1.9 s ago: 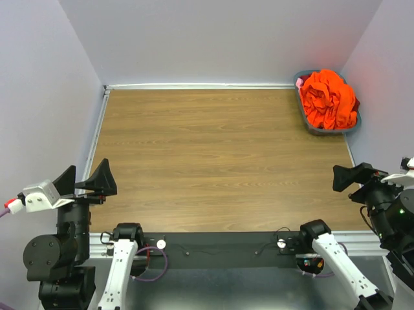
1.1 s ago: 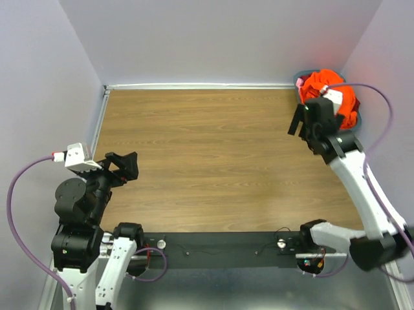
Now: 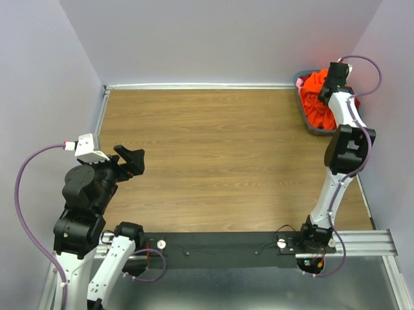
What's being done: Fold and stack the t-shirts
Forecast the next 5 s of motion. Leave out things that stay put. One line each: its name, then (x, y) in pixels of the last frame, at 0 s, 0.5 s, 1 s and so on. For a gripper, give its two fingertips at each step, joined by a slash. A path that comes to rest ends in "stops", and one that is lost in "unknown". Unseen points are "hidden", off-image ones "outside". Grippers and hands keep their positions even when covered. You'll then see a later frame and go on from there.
orange t-shirt: (329, 101) (324, 83) (200, 120) (213, 167) (218, 167) (218, 167) (218, 167) (218, 167) (218, 167) (208, 168) (197, 169)
robot's left gripper: (120, 154)/(143, 149) (119, 148)/(142, 143) (122, 144)/(144, 140) (140, 145)/(160, 143) (190, 166)/(204, 165) (192, 162)/(204, 157) (183, 170)/(194, 165) (185, 167)/(195, 163) (191, 165)/(195, 163) (188, 150)/(188, 150) (179, 150)/(179, 150)
robot's right gripper: (325, 100)/(325, 100) (324, 54)/(324, 54) (215, 81)/(215, 81) (248, 148)/(263, 150) (249, 158)/(264, 156) (234, 168)/(247, 165) (232, 170)/(244, 166) (231, 171)/(243, 167) (230, 171)/(243, 167) (241, 181)/(248, 180) (238, 178)/(247, 178)

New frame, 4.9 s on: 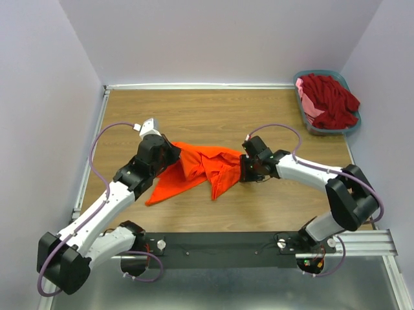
orange t-shirt: (197, 169) (195, 169) (179, 136) (169, 106) (178, 110) (172, 112) (170, 92) (175, 102) (189, 150) (195, 163) (195, 163)
robot's left gripper: (180, 149)/(180, 149) (177, 155)/(177, 155) (142, 110)/(142, 110) (68, 51)/(68, 51) (90, 65)/(90, 65) (74, 65)/(74, 65) (86, 27)/(86, 27) (91, 72)/(91, 72) (151, 179)/(151, 179) (134, 166)/(152, 158) (160, 128)/(169, 126)
robot's right gripper: (240, 180)/(247, 180) (228, 168)/(235, 169) (249, 132)/(249, 132) (285, 68)/(285, 68) (272, 71)/(272, 71) (259, 64)/(259, 64) (243, 38)/(243, 38) (249, 71)/(249, 71) (255, 173)/(255, 173) (256, 172)/(270, 174) (250, 185)/(257, 186)

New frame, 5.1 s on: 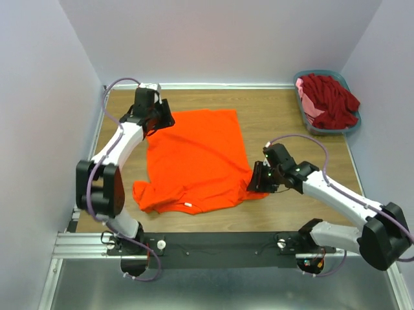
orange t-shirt: (195, 163) (193, 163) (217, 158) (218, 158) (221, 152) (225, 145) (228, 141) stops
robot's left gripper: (165, 123)/(173, 121) (166, 143)/(171, 141) (175, 164)/(185, 159) (169, 134)/(176, 132) (168, 148)/(173, 146) (158, 154)/(165, 150) (152, 169)/(159, 165) (155, 170)/(162, 167) (153, 171)/(159, 168) (160, 168)/(160, 168) (157, 170)/(157, 170)
robot's right gripper: (247, 189)/(254, 190) (246, 180)/(253, 182) (263, 119)/(272, 124) (243, 162)/(250, 164) (255, 171)/(259, 172) (265, 140)/(277, 144) (273, 151)/(290, 157) (275, 158)/(292, 163) (275, 160)/(292, 166) (277, 172)/(295, 178) (270, 191)/(286, 196)

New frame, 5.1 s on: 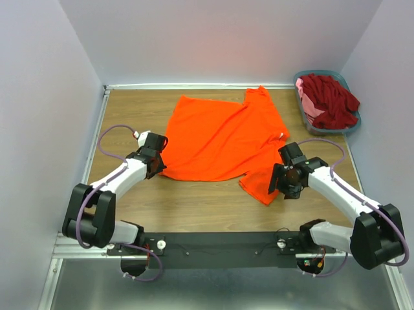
orange t-shirt: (226, 141) (226, 141) (226, 141) (226, 141) (214, 132) (171, 81) (195, 108) (213, 147) (209, 174) (205, 157) (202, 154)
robot's left gripper: (157, 169)/(157, 169) (158, 167)/(158, 167) (158, 167)/(158, 167) (158, 166)/(158, 166) (136, 136)/(136, 136) (70, 37)/(70, 37) (51, 70)/(51, 70) (109, 77)/(109, 77) (144, 122)/(144, 122) (144, 102)/(144, 102) (136, 91)/(136, 91)
robot's right gripper: (270, 192)/(284, 197) (265, 196)/(276, 200) (266, 197)/(276, 202) (270, 198)/(270, 198) (272, 152)/(272, 152) (311, 46)/(311, 46) (377, 56)/(377, 56) (335, 67)/(335, 67) (280, 119)/(280, 119) (270, 105)/(270, 105) (266, 101)/(266, 101)

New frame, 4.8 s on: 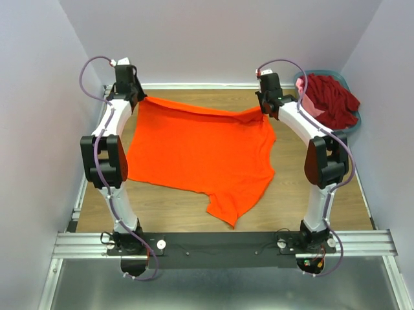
orange t-shirt: (203, 154) (200, 154) (199, 159) (199, 162) stops
robot's left gripper: (140, 95)/(140, 95) (139, 95)/(139, 95) (136, 103)/(136, 103) (138, 121)/(138, 121) (135, 119)/(135, 119) (131, 114)/(131, 114) (134, 124)/(134, 124) (122, 125)/(132, 121) (141, 111)/(145, 109) (138, 134)/(141, 133) (133, 124)/(135, 123)
robot's right gripper: (269, 107)/(269, 107) (258, 106)/(258, 106) (255, 114)/(255, 114) (254, 144)/(254, 144) (255, 147)/(255, 147) (256, 151)/(256, 151) (257, 157)/(257, 157) (256, 139)/(268, 142) (260, 122)/(270, 127) (256, 123)/(264, 128) (255, 122)/(263, 127)

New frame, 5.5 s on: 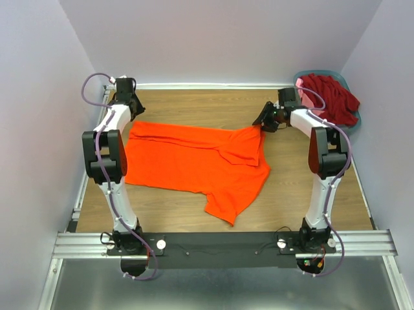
orange t-shirt: (199, 163) (199, 163) (199, 163) (202, 161) (202, 161) (203, 161) (205, 159) (212, 149) (218, 141) stops
robot's left gripper: (137, 112)/(139, 111) (139, 121)/(141, 120) (140, 127)/(141, 126) (143, 126)/(145, 124) (130, 113)/(142, 105) (136, 151)/(148, 145) (150, 153)/(161, 148) (162, 140)/(171, 136) (151, 146)/(160, 140) (140, 175)/(149, 166) (144, 172)/(146, 170)
robot's right gripper: (253, 125)/(260, 129) (254, 126)/(258, 129) (263, 131)/(263, 131) (268, 122)/(269, 123) (273, 119)/(281, 124) (259, 155)/(263, 157) (256, 155)/(258, 156) (268, 133)/(271, 134) (272, 142)/(281, 146) (273, 161)/(282, 166) (273, 167)/(283, 171)

